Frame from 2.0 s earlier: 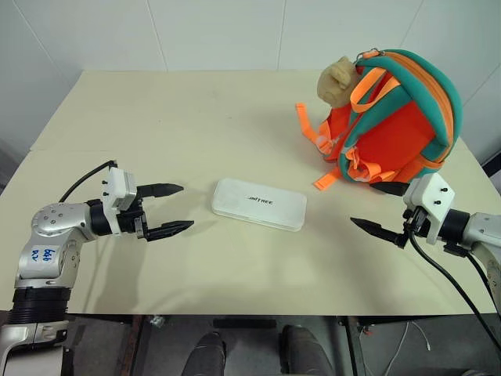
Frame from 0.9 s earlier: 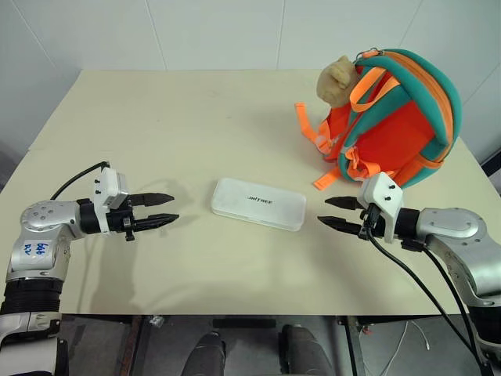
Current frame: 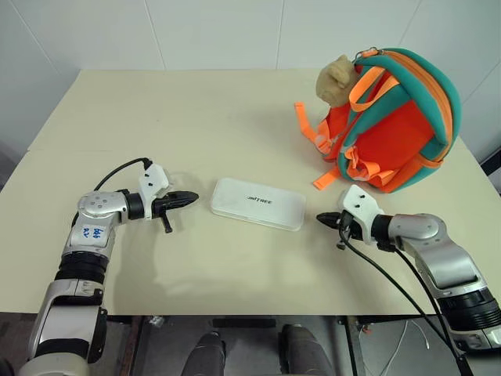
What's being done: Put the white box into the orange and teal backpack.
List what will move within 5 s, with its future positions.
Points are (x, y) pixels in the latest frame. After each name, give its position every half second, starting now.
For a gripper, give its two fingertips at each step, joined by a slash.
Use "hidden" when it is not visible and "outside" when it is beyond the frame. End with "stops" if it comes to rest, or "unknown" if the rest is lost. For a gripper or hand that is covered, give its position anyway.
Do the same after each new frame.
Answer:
left gripper: (198, 195)/(199, 197) (211, 197)/(211, 199) (210, 205)/(210, 208) (211, 215)/(211, 218) (203, 213)/(204, 218) (191, 209)/(196, 216) (193, 207)/(198, 209) (208, 204)/(215, 202) (210, 203)/(218, 198) (214, 201)/(224, 193) (215, 203)/(224, 189)
right gripper: (317, 216)/(316, 218) (305, 213)/(305, 215) (305, 206)/(304, 208) (303, 201)/(303, 203) (307, 200)/(305, 206) (314, 197)/(307, 211) (315, 188)/(305, 206) (311, 186)/(298, 208) (312, 201)/(299, 219) (305, 204)/(290, 221) (301, 204)/(283, 221)

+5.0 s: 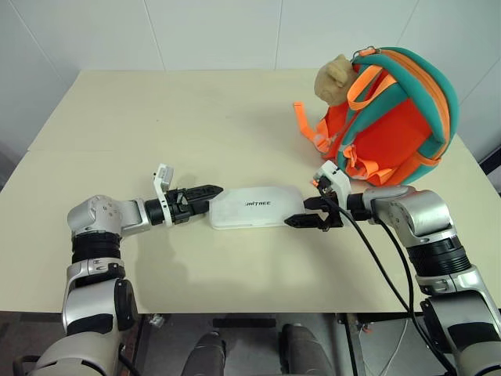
white box: (258, 208) (253, 208) (249, 201) (227, 180) (214, 174) (209, 174) (207, 178) (200, 183) (180, 182) (156, 168) (155, 165)
orange and teal backpack: (394, 121) (394, 121) (394, 121) (394, 121) (394, 121) (391, 119) (383, 114) (373, 111) (352, 116) (317, 133) (306, 158)
beige plush zipper charm: (337, 81) (337, 81) (337, 81) (337, 81) (337, 81) (334, 80) (326, 76) (317, 74) (297, 91) (262, 131) (257, 163)
left gripper: (215, 203)/(224, 189) (219, 212)/(229, 201) (216, 206)/(225, 199) (194, 194)/(200, 186) (183, 191)/(187, 183) (179, 192)/(184, 185) (177, 196)/(182, 188) (169, 200)/(174, 192) (150, 199)/(155, 191) (127, 188)/(130, 180) (126, 185)/(129, 177)
right gripper: (301, 204)/(283, 221) (297, 204)/(280, 220) (297, 203)/(280, 218) (314, 188)/(294, 202) (351, 160)/(329, 167) (354, 139)/(338, 136) (340, 125)/(323, 121) (324, 123)/(310, 118) (307, 138)/(298, 133) (294, 175)/(290, 170) (297, 210)/(294, 208)

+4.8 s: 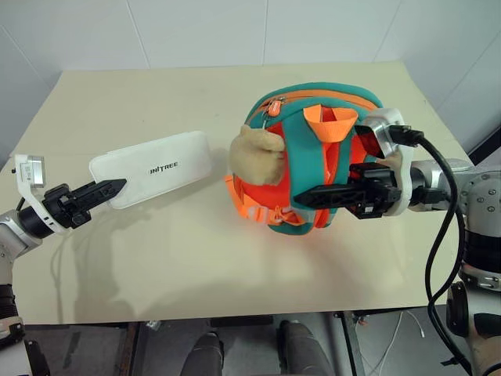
white box: (152, 168) (160, 159) (165, 134) (177, 125) (184, 132) (184, 139) (178, 136) (174, 138) (190, 149) (204, 159) (212, 161)
orange and teal backpack: (306, 153) (306, 166) (306, 172) stops
beige plush zipper charm: (257, 156) (256, 174) (256, 183) (257, 184) (257, 184) (255, 183) (252, 181) (250, 180) (252, 184) (260, 194) (260, 196)
left gripper: (124, 189)/(127, 181) (128, 178)/(132, 171) (126, 157)/(131, 152) (132, 146)/(140, 149) (139, 150)/(150, 162) (141, 156)/(153, 174) (136, 149)/(147, 170) (132, 142)/(142, 164) (147, 145)/(155, 168) (162, 151)/(168, 174) (174, 148)/(178, 172)
right gripper: (297, 202)/(294, 199) (297, 223)/(294, 222) (296, 230)/(294, 231) (294, 229)/(292, 230) (292, 228)/(289, 229) (290, 228)/(287, 229) (287, 227)/(284, 228) (285, 227)/(282, 227) (284, 226)/(281, 227) stops

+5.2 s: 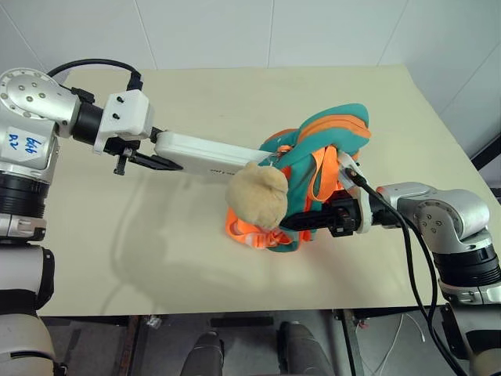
white box: (217, 161) (222, 134) (209, 146) (188, 127) (192, 144) (199, 160) (235, 144) hidden hidden hidden hidden
orange and teal backpack: (301, 173) (307, 163) (304, 165) (300, 163) (299, 168) (297, 167) (298, 168) (298, 169) (297, 169) stops
beige plush zipper charm: (258, 195) (241, 159) (248, 177) (245, 172) (247, 187) (233, 184) (230, 183) (224, 179) (219, 175) stops
left gripper: (180, 145)/(183, 168) (185, 128)/(186, 148) (169, 140)/(174, 163) (141, 123)/(150, 146) (146, 145)/(154, 168) (160, 154)/(165, 176) (196, 144)/(201, 167) (221, 147)/(222, 167) (246, 149)/(242, 167) (247, 140)/(234, 165) (228, 142)/(223, 155)
right gripper: (282, 223)/(279, 224) (278, 222)/(276, 222) (276, 222)/(274, 223) (275, 222)/(272, 223) (275, 224)/(272, 225) (272, 223)/(270, 224) (271, 223)/(268, 224) (267, 223)/(264, 224) (262, 223)/(260, 224) stops

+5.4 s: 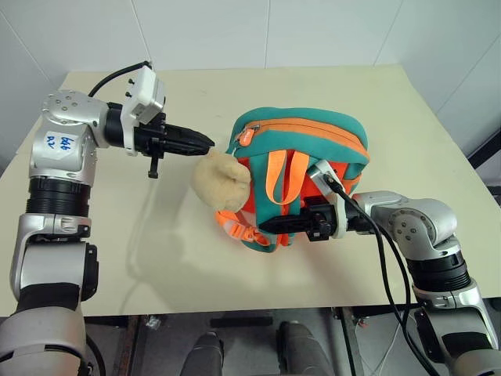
orange and teal backpack: (293, 172) (294, 170) (293, 170) (293, 170) (294, 171) (292, 171) (289, 171) (286, 172) (280, 172) (270, 170) (272, 171)
beige plush zipper charm: (221, 181) (222, 178) (222, 178) (223, 178) (225, 178) (226, 182) (211, 171) (193, 156) (174, 153) (162, 178) (170, 165)
left gripper: (214, 143)/(214, 146) (230, 156)/(230, 159) (233, 142)/(233, 145) (215, 134)/(213, 155) (200, 133)/(196, 168) (224, 157)/(222, 193) (212, 152)/(211, 181) (189, 139)/(191, 160) (169, 139)/(172, 153) (161, 168)/(162, 179) (171, 155)/(173, 166)

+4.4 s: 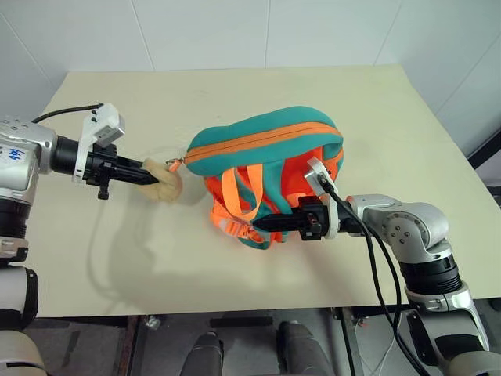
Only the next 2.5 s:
orange and teal backpack: (269, 170) (271, 170) (272, 171) (275, 171) (282, 169) (290, 164)
beige plush zipper charm: (160, 180) (169, 168) (179, 167) (191, 167) (195, 160) (196, 177)
left gripper: (159, 171)/(160, 181) (169, 158)/(170, 169) (181, 157)/(182, 168) (192, 157)/(194, 169) (181, 138)/(187, 159) (148, 136)/(157, 172)
right gripper: (254, 222)/(251, 223) (252, 222)/(250, 223) (251, 222)/(248, 223) (249, 222)/(247, 223) (255, 220)/(253, 221) (278, 216)/(276, 217)

